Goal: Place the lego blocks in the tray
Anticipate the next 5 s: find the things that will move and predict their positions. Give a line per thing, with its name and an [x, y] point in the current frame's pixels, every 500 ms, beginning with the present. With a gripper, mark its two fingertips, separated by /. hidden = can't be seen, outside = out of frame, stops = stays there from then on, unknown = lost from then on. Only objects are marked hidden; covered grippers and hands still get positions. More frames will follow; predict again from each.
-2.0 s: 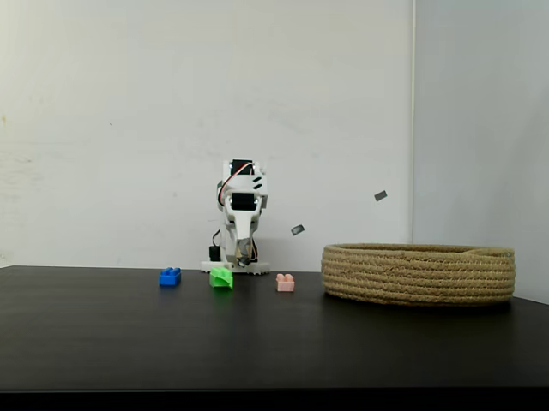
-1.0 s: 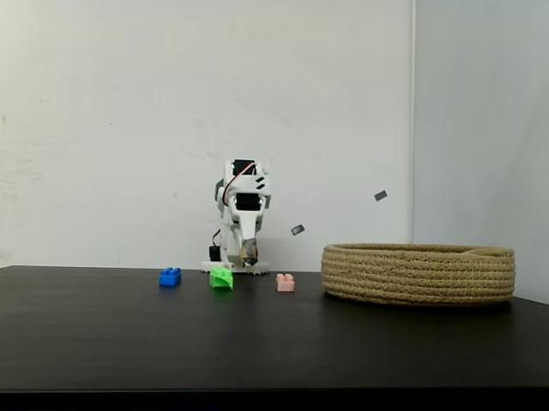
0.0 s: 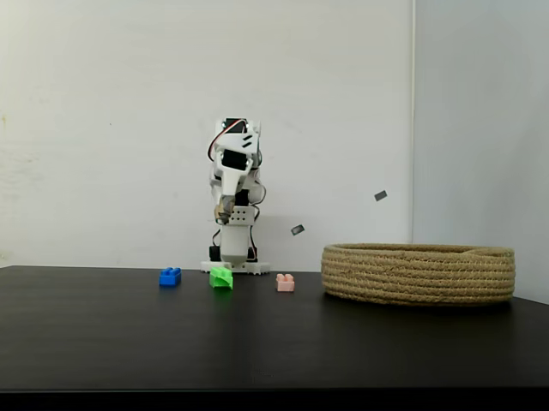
blue lego block: [170, 277] [170, 277] [170, 277] [170, 277] [150, 276] [176, 245] [276, 177] [331, 199] hidden hidden hidden
gripper: [223, 214]/[224, 210] [166, 238]/[190, 236] [151, 276]/[197, 279] [138, 295]/[184, 298] [138, 299]/[157, 301] [161, 261]/[173, 262] [263, 180]/[274, 176] [345, 210]/[357, 204] [336, 213]/[380, 188] [237, 240]/[281, 237] [193, 279]/[244, 280]

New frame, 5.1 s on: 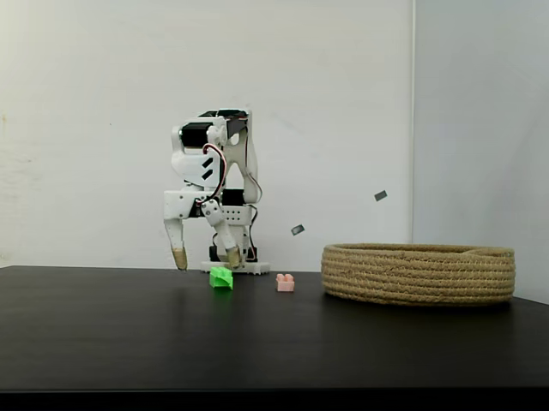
green lego block: [221, 277] [211, 277] [232, 256] [313, 215] hidden hidden hidden hidden hidden hidden hidden
pink lego block: [285, 283] [285, 283] [285, 283] [285, 283] [285, 283] [285, 283] [285, 283] [285, 273] [285, 261] [286, 248] [348, 199]
gripper: [188, 284]/[239, 286] [192, 304]/[231, 306] [228, 276]/[240, 276] [318, 210]/[329, 206] [361, 197]/[403, 165] [271, 240]/[320, 234] [241, 282]/[290, 283] [263, 301]/[314, 304] [268, 308]/[281, 309] [280, 265]/[293, 265] [342, 207]/[360, 194]

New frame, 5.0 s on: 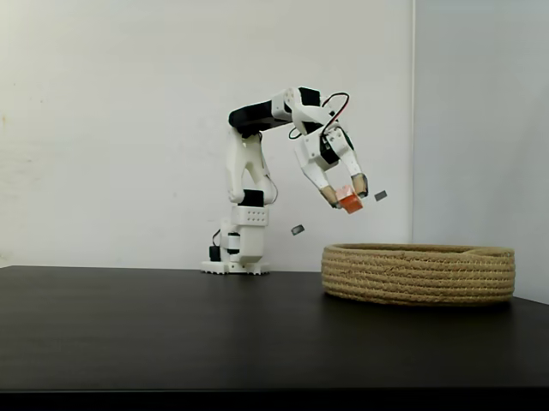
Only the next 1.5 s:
gripper: [342, 207]/[360, 194] [295, 226]/[306, 221] [248, 253]/[248, 253] [244, 254]/[244, 254]

